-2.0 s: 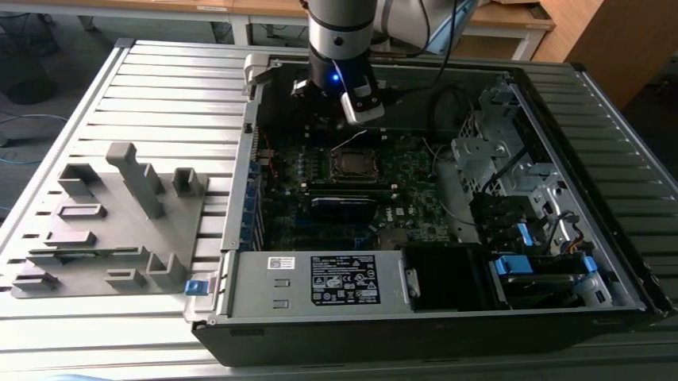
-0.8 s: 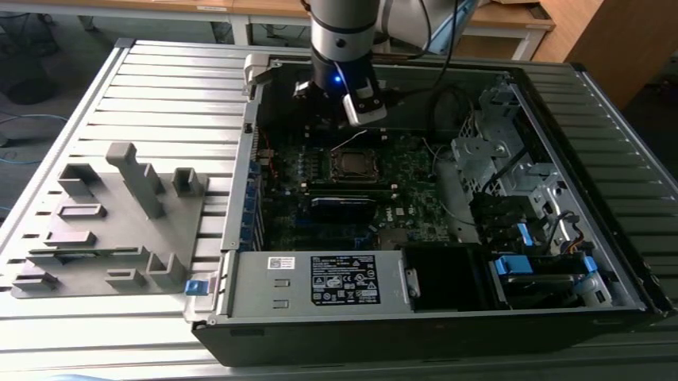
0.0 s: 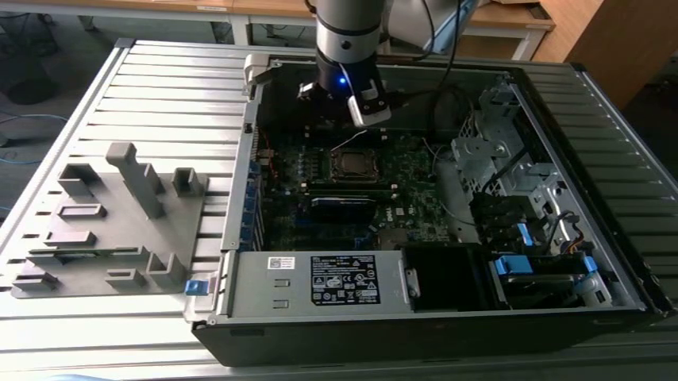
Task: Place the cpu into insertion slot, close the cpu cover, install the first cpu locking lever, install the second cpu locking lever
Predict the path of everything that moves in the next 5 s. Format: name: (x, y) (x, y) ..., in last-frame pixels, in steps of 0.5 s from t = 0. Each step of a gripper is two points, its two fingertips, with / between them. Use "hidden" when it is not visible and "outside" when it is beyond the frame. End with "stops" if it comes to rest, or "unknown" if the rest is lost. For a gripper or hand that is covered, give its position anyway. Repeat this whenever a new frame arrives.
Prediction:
gripper: (341, 130)/(340, 130) (345, 131)/(344, 131) (348, 131)/(348, 131) (348, 130)/(348, 130) (352, 131)/(352, 131) stops

